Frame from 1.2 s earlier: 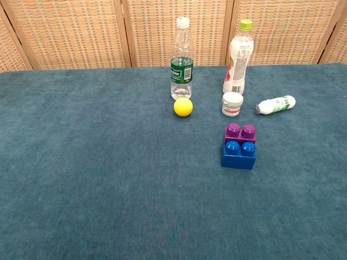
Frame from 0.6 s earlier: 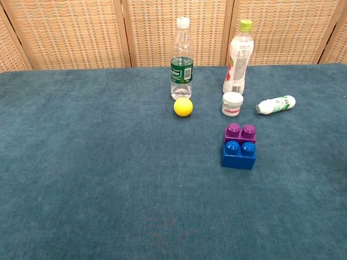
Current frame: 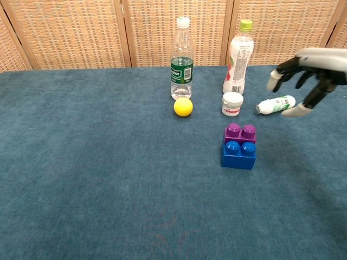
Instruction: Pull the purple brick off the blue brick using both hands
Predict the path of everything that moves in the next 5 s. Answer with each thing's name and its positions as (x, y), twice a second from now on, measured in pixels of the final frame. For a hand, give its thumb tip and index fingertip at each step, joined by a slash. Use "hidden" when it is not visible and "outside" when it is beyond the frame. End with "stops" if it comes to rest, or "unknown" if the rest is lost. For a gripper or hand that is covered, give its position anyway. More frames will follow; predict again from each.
purple brick: (240, 135) (240, 135) (240, 135) (240, 135) (239, 135) (223, 111) (198, 70) (172, 69) (161, 66) (147, 65) (147, 65)
blue brick: (239, 152) (239, 152) (239, 152) (239, 152) (238, 152) (217, 126) (183, 83) (153, 76) (143, 76) (126, 76) (125, 76)
left robot hand: outside outside outside outside outside outside outside (23, 74)/(42, 15) (57, 79)/(78, 28) (98, 85)/(117, 54) (104, 90)/(118, 60)
right robot hand: (283, 113)/(269, 89) (251, 126)/(242, 108) (241, 132)/(236, 118) (238, 136)/(233, 123) (236, 139)/(231, 126) (220, 113)/(218, 101) (196, 70)/(198, 60) (171, 66)/(176, 58) (161, 64)/(165, 54) (145, 63)/(150, 53) (144, 62)/(148, 53)

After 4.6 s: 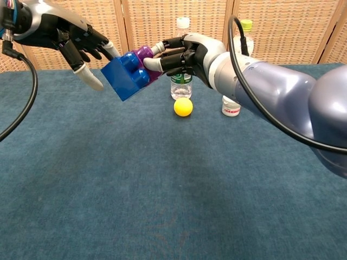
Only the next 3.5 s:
purple brick: (147, 64) (147, 65) (144, 66) (144, 64) (151, 53) (179, 61) (219, 107) (239, 165)
blue brick: (125, 76) (125, 76) (123, 76) (125, 76) (115, 78) (62, 80) (28, 96) (51, 91)
left robot hand: (101, 88)/(119, 58) (105, 91)/(118, 61) (117, 90)/(126, 57) (123, 88)/(129, 54) (109, 90)/(116, 57) (55, 92)/(67, 60) (18, 109)/(36, 77) (15, 101)/(36, 53)
right robot hand: (144, 62)/(149, 53) (144, 62)/(148, 53) (142, 63)/(146, 54) (141, 61)/(145, 52) (151, 49)/(156, 41) (180, 57)/(183, 46) (218, 107)/(214, 97) (246, 107)/(221, 57)

